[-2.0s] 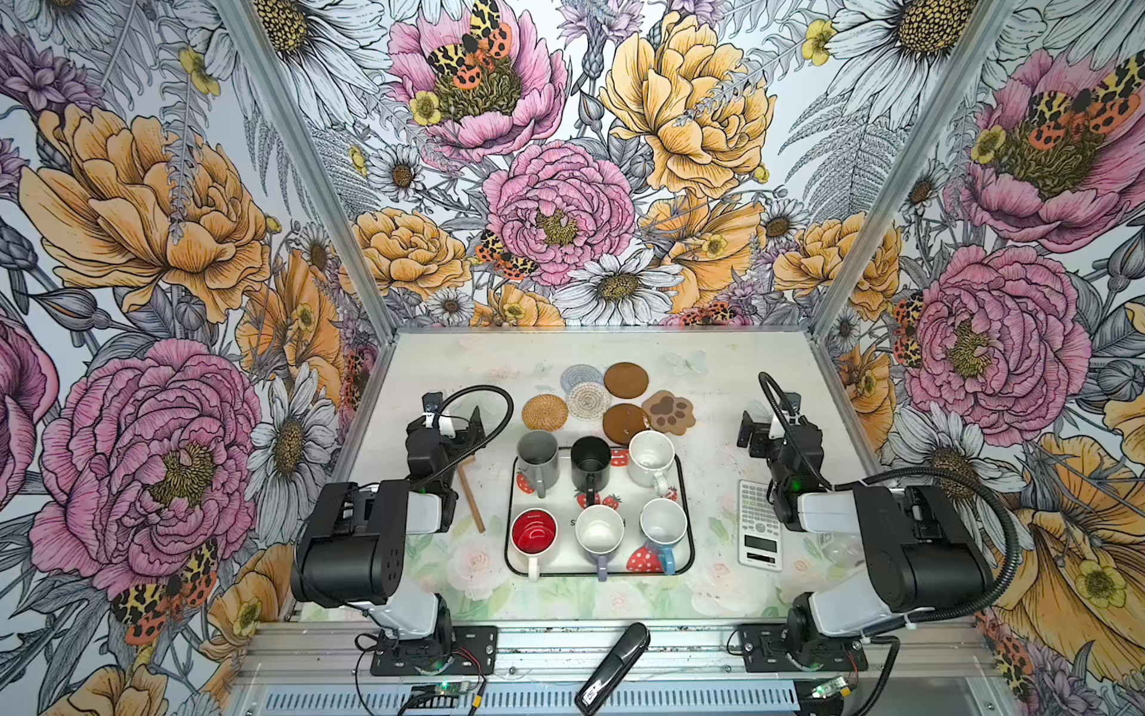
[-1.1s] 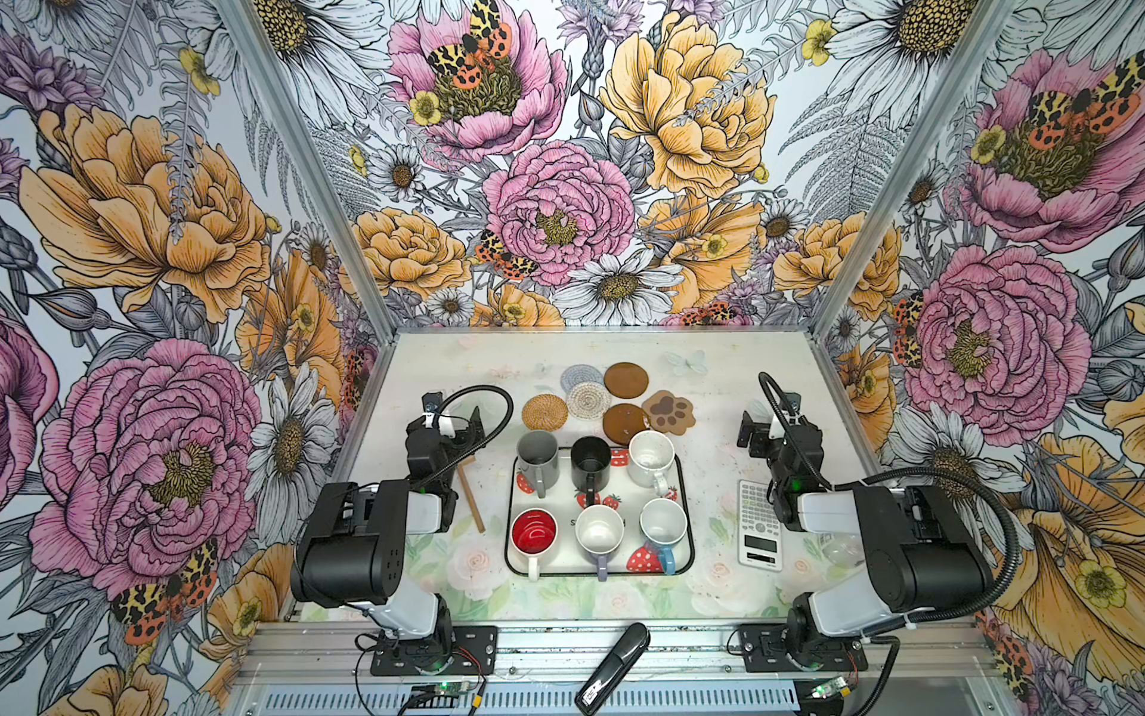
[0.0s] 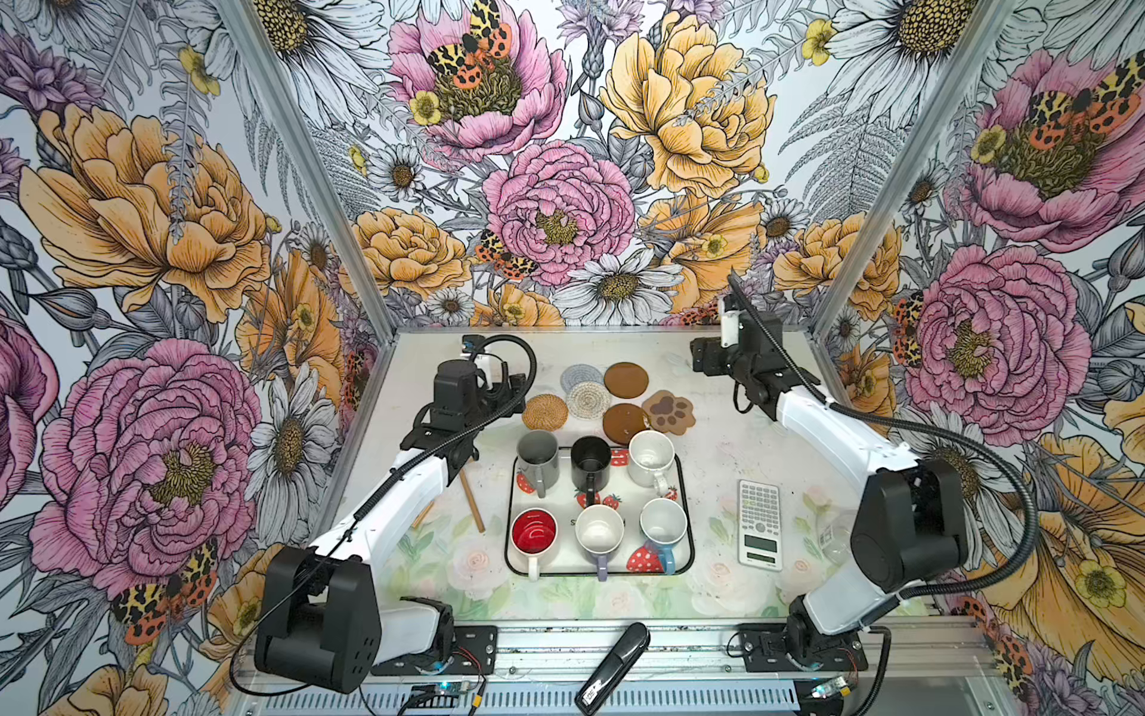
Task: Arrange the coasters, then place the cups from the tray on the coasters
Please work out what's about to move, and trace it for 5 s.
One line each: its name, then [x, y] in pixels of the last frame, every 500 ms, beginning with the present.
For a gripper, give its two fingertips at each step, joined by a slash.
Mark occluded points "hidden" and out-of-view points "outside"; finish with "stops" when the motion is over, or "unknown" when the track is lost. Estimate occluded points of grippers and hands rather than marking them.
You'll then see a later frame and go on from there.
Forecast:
robot's left gripper: [484, 378]/[524, 378] [532, 371]/[573, 374] [568, 357]/[609, 362] [579, 351]/[622, 354] [582, 354]/[625, 357] [583, 354]/[625, 358] [585, 354]/[624, 357] [622, 373]/[654, 378] [623, 398]/[652, 400] [636, 412]/[664, 412] [656, 412]/[682, 410]
robot's right gripper: [693, 344]/[731, 342] [648, 383]/[678, 380] [645, 389]/[675, 387] [643, 404]/[672, 403] [644, 407]/[672, 405] [649, 409]/[678, 406] [663, 408]/[692, 406] [675, 407]/[704, 407] [692, 394]/[694, 395] [697, 404]/[699, 405] [698, 411]/[702, 412]

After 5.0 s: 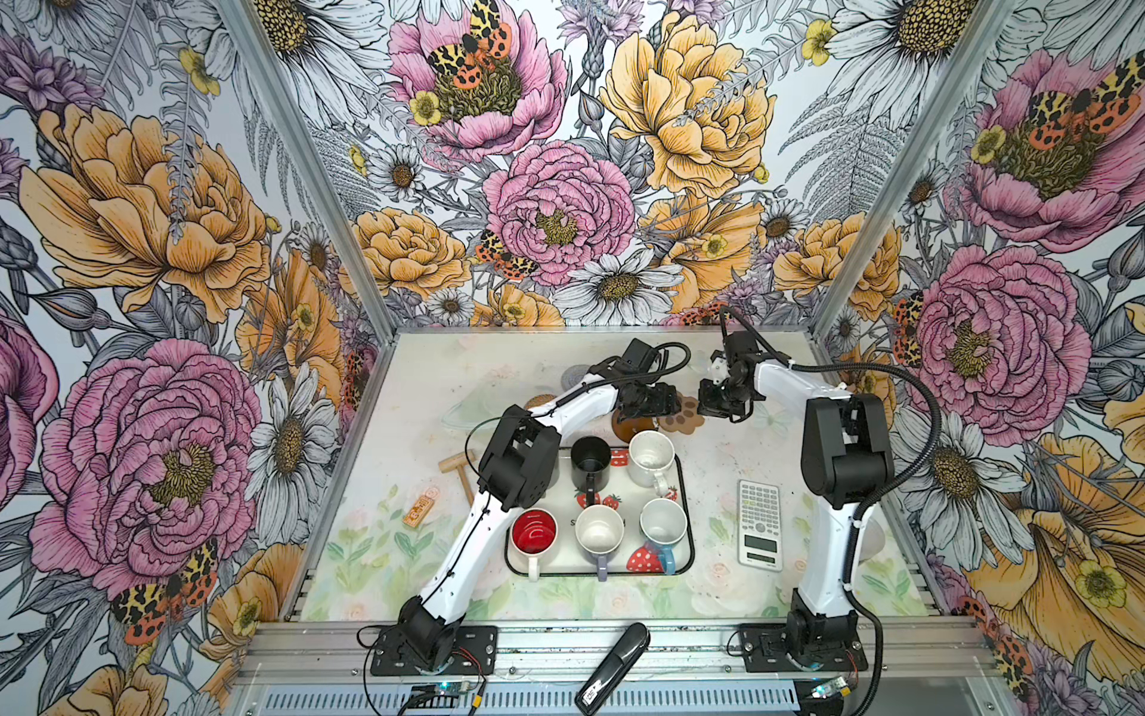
paw-shaped cork coaster: [678, 413] [693, 410] [701, 406] [701, 406] [701, 406] [707, 410] stops
glossy dark brown round coaster: [635, 422] [652, 417] [658, 415] stops
robot's left gripper: [656, 412]/[682, 410] [678, 406]/[702, 402] [674, 401]/[700, 398] [649, 357]/[677, 355] [621, 397]/[650, 398] [627, 400]/[656, 402] [629, 407]/[657, 409] [629, 408]/[656, 410] [626, 406]/[652, 408] [631, 408]/[656, 410] [644, 409]/[669, 411]
robot's right gripper: [698, 411]/[702, 412] [702, 413]/[705, 413] [700, 404]/[703, 405] [683, 377]/[684, 377] [674, 381]/[675, 382] [682, 390]/[683, 391] [694, 396]/[695, 397] [728, 365]/[731, 366] [744, 394]/[757, 401] [738, 407]/[751, 414] [727, 412]/[739, 419]

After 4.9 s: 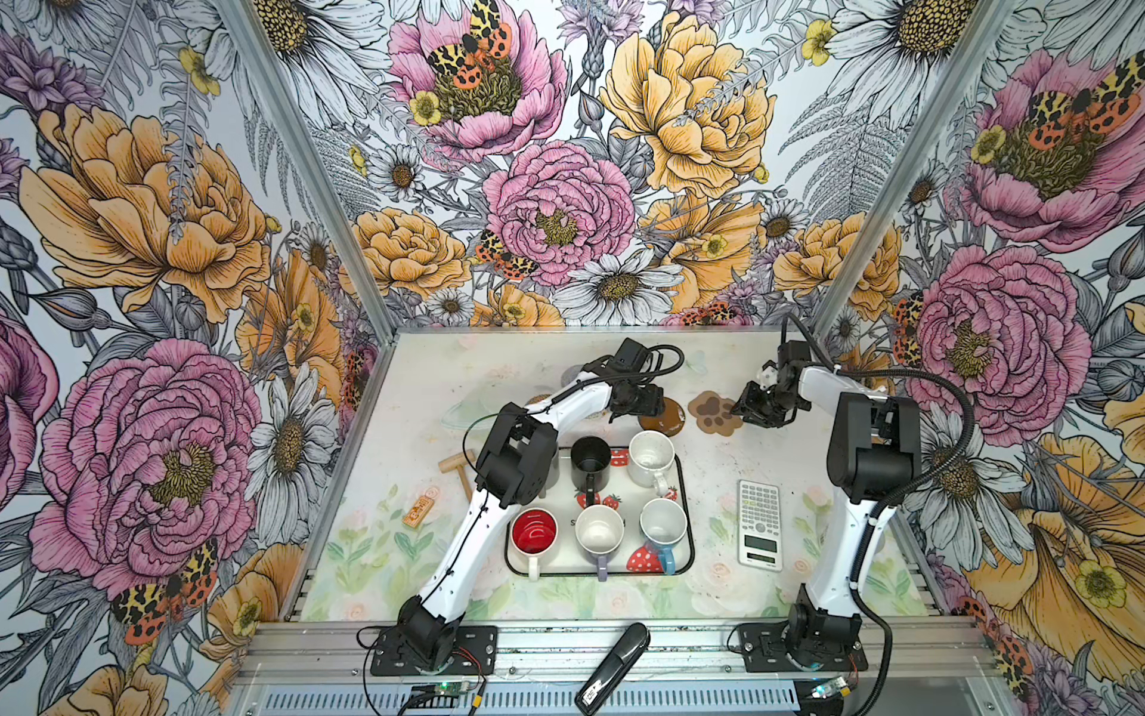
robot's left gripper: [641, 409]/[666, 410] [650, 408]/[674, 409] [653, 403]/[677, 403] [657, 403]/[681, 403] [657, 403]/[682, 402] [652, 404]/[678, 404] [617, 376]/[644, 375] [552, 385]/[580, 387] [536, 407]/[559, 411] [536, 412]/[557, 415] [519, 400]/[540, 402]
robot's right gripper: [731, 412]/[743, 419] [727, 414]/[737, 421] [729, 420]/[739, 427] [733, 419]/[743, 426] [733, 417]/[745, 425] [734, 409]/[748, 419] [721, 388]/[734, 396] [674, 382]/[686, 388] [660, 386]/[672, 391] stops

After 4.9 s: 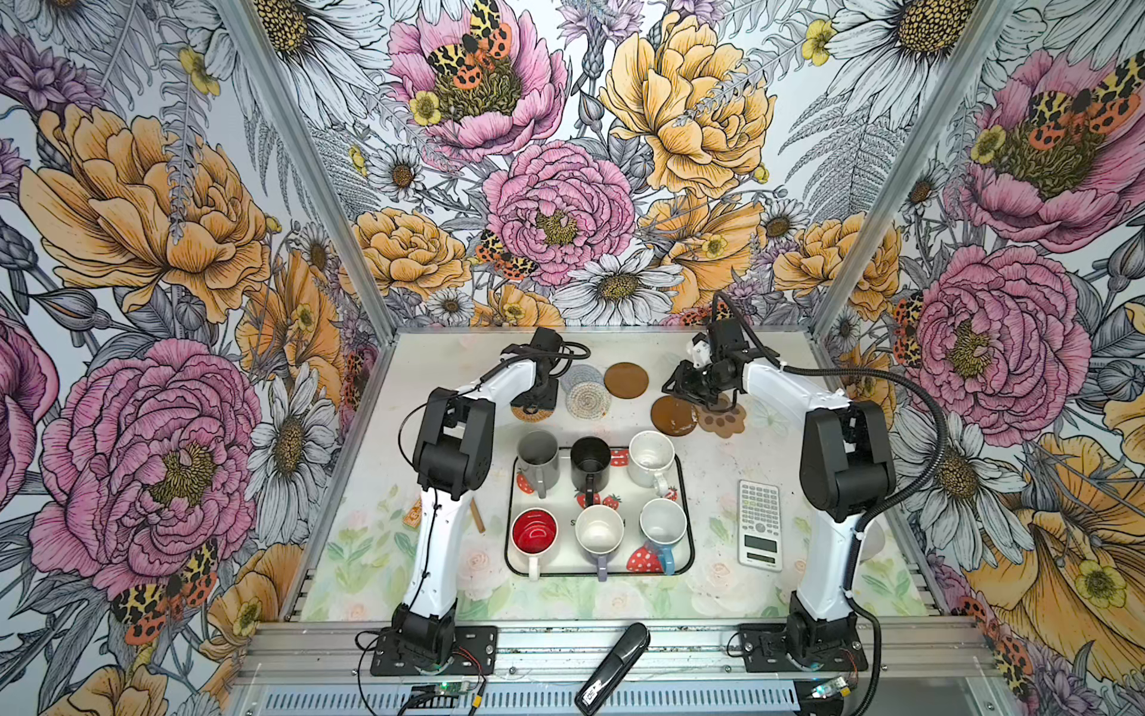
tan woven round coaster: [533, 405] [517, 399] [506, 396] stops
speckled white woven coaster: [589, 399] [589, 399] [589, 399] [589, 399] [589, 399] [589, 399] [586, 400] [576, 400] [564, 398] [552, 396] [549, 396]
robot's left gripper: [524, 402]/[545, 405] [502, 394]/[523, 395] [496, 390]/[519, 391] [527, 371]/[551, 373] [557, 384]/[579, 384] [561, 390]/[582, 388] [562, 395]/[583, 393] [560, 400]/[581, 398] [539, 392]/[561, 389] [529, 395]/[550, 391] [528, 396]/[550, 392]
robot's right gripper: [663, 389]/[675, 394] [663, 389]/[675, 394] [647, 374]/[657, 378] [614, 389]/[625, 394] [606, 396]/[617, 401] [604, 396]/[615, 401] [603, 402]/[607, 404] [598, 404]/[599, 405] [580, 398]/[581, 398] [572, 401]/[572, 402] [565, 398]/[573, 402]

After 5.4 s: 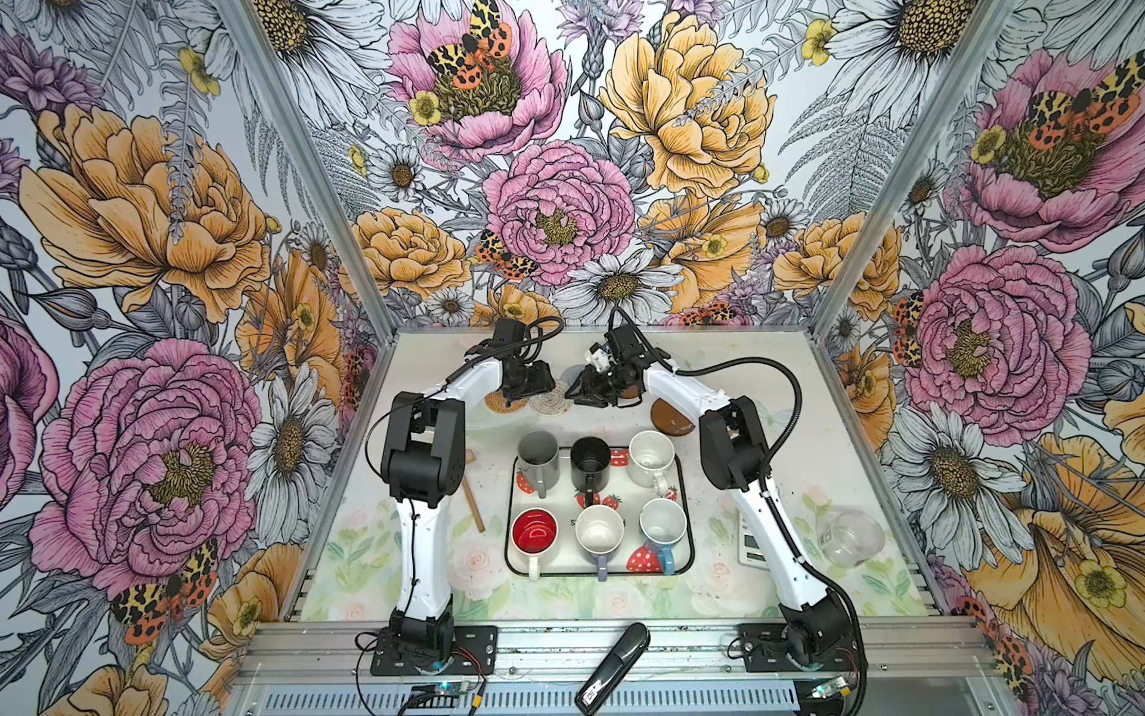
robot's left gripper: [535, 390]/[554, 385] [545, 395]/[562, 388] [543, 395]/[560, 388] [531, 394]/[548, 387] [528, 395]/[547, 387] [530, 396]/[549, 388] [531, 396]/[551, 388] [532, 387]/[553, 379] [535, 376]/[556, 369] [553, 375]/[573, 368] [554, 395]/[574, 388]
robot's right gripper: [565, 396]/[574, 402] [580, 382]/[581, 383] [584, 374]/[584, 374] [580, 385]/[581, 386] [580, 395]/[581, 395] [574, 404]/[574, 404] [571, 408]/[572, 409] [577, 406]/[578, 407] [582, 403]/[583, 403] stops

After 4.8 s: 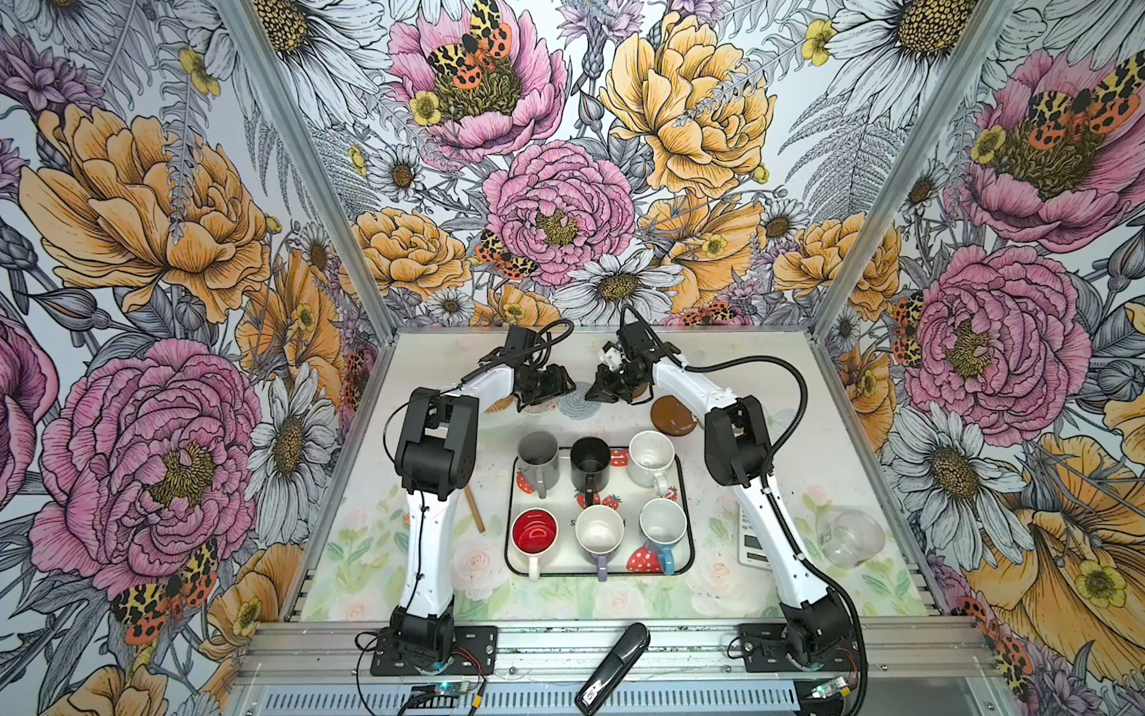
robot's left gripper: [556, 394]/[575, 387] [549, 394]/[568, 386] [549, 392]/[568, 384] [554, 371]/[573, 362] [594, 333]/[612, 326] [613, 359]/[629, 352] [614, 357]/[630, 349] [614, 361]/[630, 353] [616, 364]/[631, 357] [615, 372]/[631, 366] [615, 376]/[631, 370]
robot's right gripper: [586, 398]/[587, 398] [586, 398]/[587, 398] [584, 393]/[585, 393] [588, 381]/[590, 382] [624, 344]/[634, 350] [645, 347]/[655, 354] [643, 360]/[653, 367] [639, 361]/[649, 369] [632, 363]/[641, 371] [630, 370]/[638, 377] [629, 378]/[637, 384]

